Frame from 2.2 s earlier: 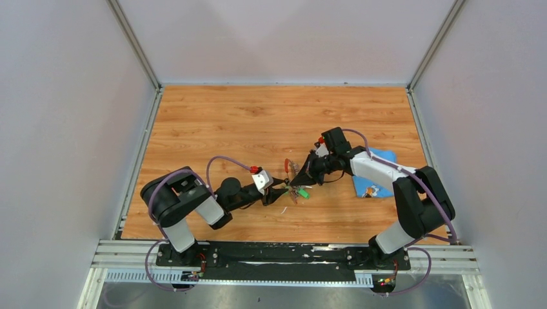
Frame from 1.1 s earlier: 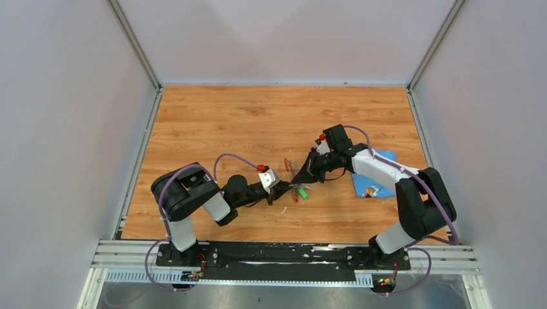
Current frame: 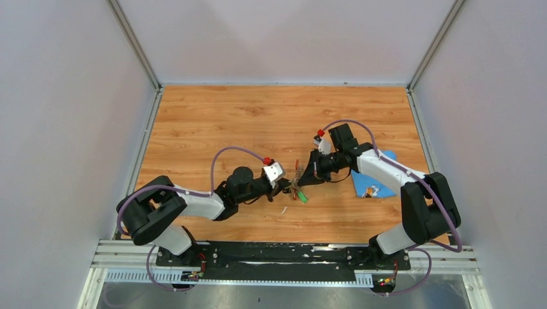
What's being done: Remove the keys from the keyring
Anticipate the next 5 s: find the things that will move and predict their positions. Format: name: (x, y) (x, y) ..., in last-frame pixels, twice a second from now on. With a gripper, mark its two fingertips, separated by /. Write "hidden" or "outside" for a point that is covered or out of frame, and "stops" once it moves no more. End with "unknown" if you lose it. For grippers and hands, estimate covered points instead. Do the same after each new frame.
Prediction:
large metal keyring with red grip and tagged keys: (297, 181) (300, 185) (299, 188) (298, 189) stops
small key with green tag: (301, 195) (305, 199) (307, 203) (308, 205) (309, 205) (310, 205) stops
robot's left gripper: (291, 182)/(291, 182) (295, 188)/(295, 188) (295, 192)/(295, 192) (297, 197)/(297, 197) (300, 200)/(300, 200) (304, 202)/(304, 202) (306, 200)/(306, 200) stops
robot's right gripper: (298, 184)/(298, 184) (303, 192)/(303, 192) (302, 199)/(302, 199) (303, 200)/(303, 200) (305, 200)/(305, 200) (304, 199)/(309, 198) (310, 192)/(319, 193) (311, 195)/(316, 198) stops

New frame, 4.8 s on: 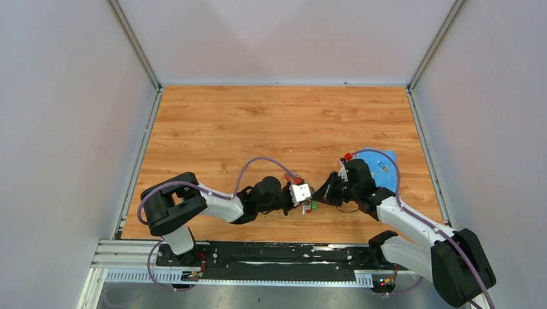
large metal keyring with red grip and tagged keys: (302, 192) (302, 192) (304, 193) (306, 194) (307, 194) (306, 192) (305, 189) (304, 191) (306, 194) (309, 197) (311, 200)
small key with green tag: (313, 205) (314, 206) (314, 207) (313, 209) (311, 209) (306, 205) (302, 200) (299, 199) (302, 202) (307, 205) (309, 208)
robot's left gripper: (307, 199)/(307, 199) (306, 198)/(306, 198) (304, 197)/(304, 197) (304, 195)/(304, 195) (304, 196)/(304, 196) (303, 196)/(303, 196) (300, 186)/(300, 186) (306, 192)/(306, 192) (310, 197)/(310, 197) (314, 201)/(314, 201) (315, 203)/(316, 203)
robot's right gripper: (311, 197)/(311, 197) (312, 199)/(312, 199) (308, 200)/(308, 200) (305, 206)/(305, 206) (307, 207)/(307, 207) (309, 207)/(309, 207) (313, 210)/(313, 210) (311, 204)/(313, 204) (315, 201)/(317, 202) (318, 195)/(323, 197) (324, 198)/(328, 200)

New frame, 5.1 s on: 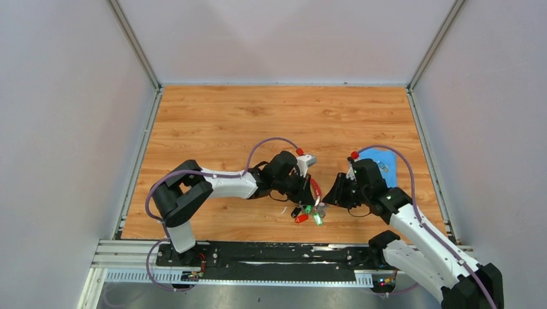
large metal keyring with red grip and tagged keys: (311, 201) (311, 201) (310, 201) (309, 201) (307, 201) (305, 200) (303, 200) (300, 198) (297, 197) stops
small key with green tag: (309, 208) (307, 207) (307, 207) (306, 205) (306, 203) (304, 202) (300, 200) (297, 198) (293, 197) stops
robot's left gripper: (315, 204)/(315, 204) (312, 204)/(312, 204) (313, 202)/(313, 202) (312, 200)/(313, 200) (313, 198)/(313, 198) (310, 198)/(310, 198) (307, 195)/(307, 195) (304, 193)/(304, 193) (300, 193)/(300, 193) stops
robot's right gripper: (324, 200)/(327, 201) (320, 199)/(325, 200) (316, 202)/(322, 201) (315, 200)/(319, 199) (314, 199)/(318, 198) (312, 198)/(316, 197) (309, 197)/(312, 196) (308, 197)/(313, 194) (303, 195)/(309, 189) (301, 196)/(306, 189) (300, 193)/(305, 187)

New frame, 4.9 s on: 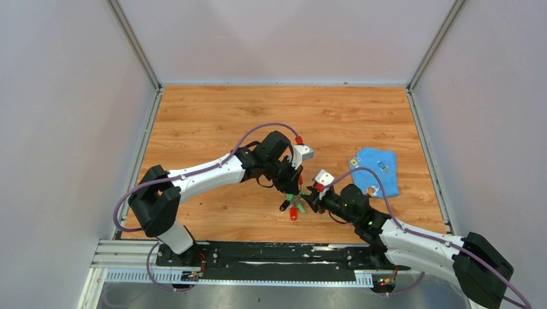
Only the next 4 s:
large metal keyring with red grip and tagged keys: (296, 197) (295, 197) (294, 196) (295, 193) (296, 189) (299, 184) (307, 177) (314, 175) (316, 176)
small key with green tag: (291, 196) (291, 196) (290, 196) (290, 196) (287, 189) (265, 180) (249, 173) stops
robot's left gripper: (298, 193)/(298, 193) (298, 193)/(298, 193) (298, 193)/(298, 193) (298, 192)/(298, 192) (293, 185)/(293, 185) (269, 172)/(269, 172) (238, 157)/(262, 161) (242, 145)/(266, 150) (241, 140)/(265, 145)
robot's right gripper: (300, 194)/(305, 188) (298, 193)/(302, 187) (296, 195)/(301, 187) (299, 192)/(299, 192) (301, 189)/(301, 189) (307, 183)/(307, 183) (312, 177)/(312, 177) (322, 172)/(335, 171) (323, 150)/(349, 150)

